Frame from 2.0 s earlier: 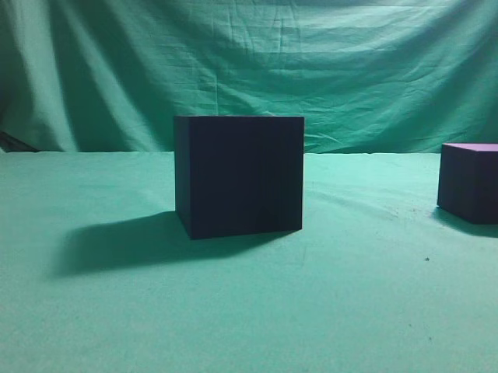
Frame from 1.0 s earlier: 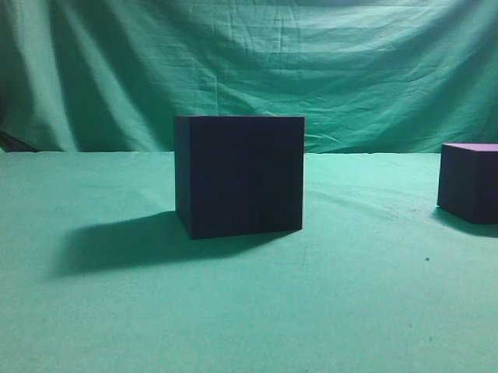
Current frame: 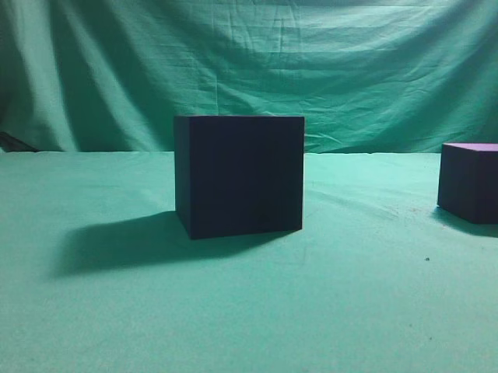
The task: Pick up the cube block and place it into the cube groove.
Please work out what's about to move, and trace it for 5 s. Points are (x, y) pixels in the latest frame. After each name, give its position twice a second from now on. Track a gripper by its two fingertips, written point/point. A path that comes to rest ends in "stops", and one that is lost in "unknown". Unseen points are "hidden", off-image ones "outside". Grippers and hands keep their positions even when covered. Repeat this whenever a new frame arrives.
small purple cube: (478, 183) (478, 183) (478, 183) (478, 183) (475, 183) (427, 59) (281, 26) (229, 48) (237, 72) (237, 70) (234, 67)
robot gripper: outside outside (465, 106)/(496, 109) (447, 149)/(496, 151) (458, 171)/(496, 167) (394, 50)/(470, 49) (245, 12)/(328, 14) (191, 37)/(271, 37) (195, 61)/(275, 61) (194, 58)/(275, 59) (191, 55)/(274, 56)

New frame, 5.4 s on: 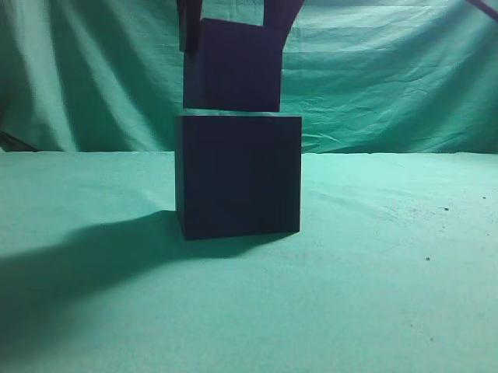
small purple cube: (233, 65) (245, 62) (237, 70) (243, 95) (248, 110) hidden hidden hidden hidden hidden hidden
large dark box with cube groove: (237, 176) (237, 176) (237, 176) (243, 176) (250, 176) stops
robot gripper: (189, 52)/(273, 54) (202, 51)/(284, 51) (192, 58)/(278, 60) (198, 83)/(280, 84) (205, 96)/(284, 95) (196, 80)/(275, 82) outside outside outside outside outside

